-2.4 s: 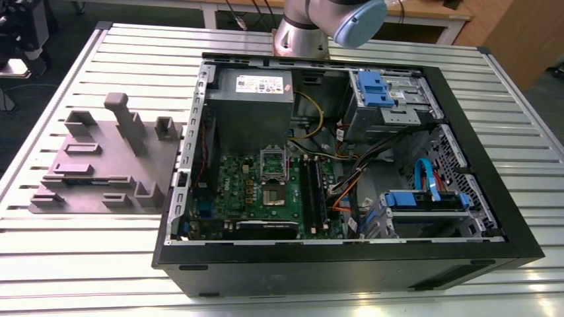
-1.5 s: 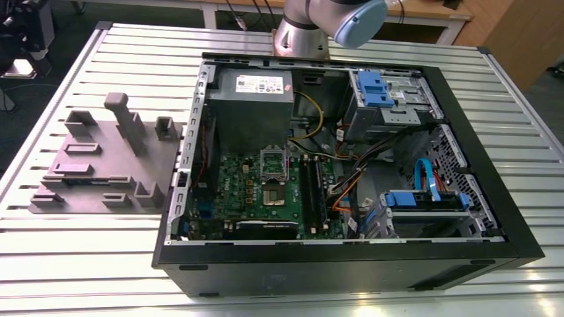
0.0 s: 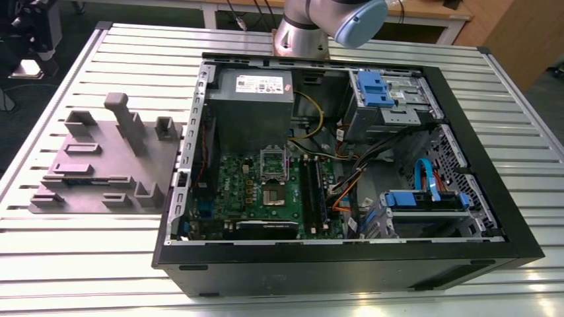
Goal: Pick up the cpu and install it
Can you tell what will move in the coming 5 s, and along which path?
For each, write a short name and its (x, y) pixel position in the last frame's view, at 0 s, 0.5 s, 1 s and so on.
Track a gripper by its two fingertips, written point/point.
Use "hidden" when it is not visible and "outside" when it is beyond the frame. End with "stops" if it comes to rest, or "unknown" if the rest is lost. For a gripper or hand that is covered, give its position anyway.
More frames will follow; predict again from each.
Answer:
square silver CPU: (26, 68) (28, 68) (30, 68) (32, 68) (32, 68) (33, 68) (35, 68) (37, 68) (39, 68) stops
gripper: (52, 78)/(21, 77) (55, 79)/(25, 77) (56, 79)/(26, 77) (57, 79)/(26, 77) (57, 79)/(27, 77) (58, 79)/(28, 77) (60, 79)/(29, 77) (62, 79)/(31, 77) (65, 79)/(34, 78) (67, 79)/(37, 78) (69, 79)/(39, 78)

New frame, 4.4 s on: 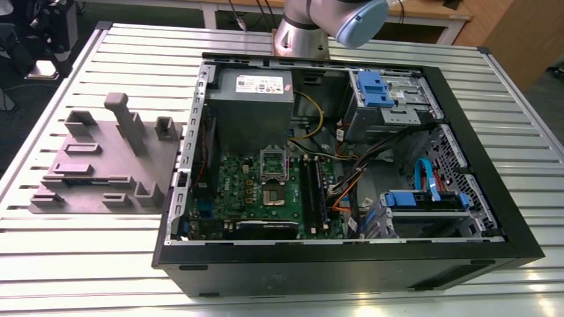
square silver CPU: (41, 69) (43, 69) (45, 69) (47, 69) (48, 69) (50, 69) (51, 69) stops
gripper: (67, 79)/(36, 78) (69, 79)/(38, 78) (70, 79)/(40, 78) (71, 79)/(41, 78) (73, 79)/(42, 78) (74, 79)/(44, 78) (76, 79)/(45, 78) stops

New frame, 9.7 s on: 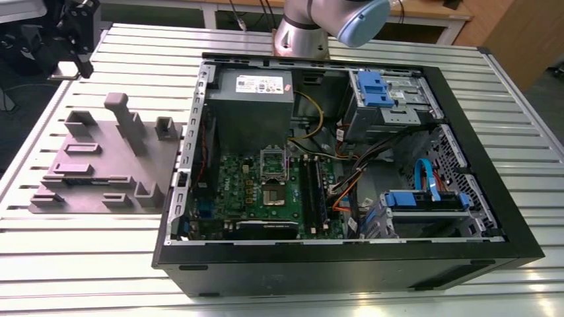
square silver CPU: (64, 69) (66, 69) (68, 69) (70, 69) (73, 69) (75, 70) (76, 70) (78, 70) stops
gripper: (88, 79)/(58, 78) (90, 79)/(60, 78) (92, 80)/(62, 78) (94, 80)/(64, 78) (96, 80)/(66, 78) (98, 80)/(68, 79) (100, 80)/(70, 79) (101, 80)/(71, 79) stops

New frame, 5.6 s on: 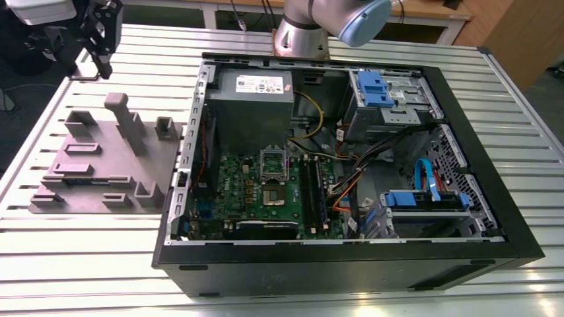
square silver CPU: (84, 70) (86, 70) (87, 70) (88, 70) (89, 70) (91, 70) (93, 70) stops
gripper: (107, 80)/(77, 79) (108, 80)/(78, 79) (109, 80)/(79, 79) (110, 80)/(81, 79) (112, 80)/(82, 79) (114, 80)/(84, 79) (116, 80)/(86, 79) stops

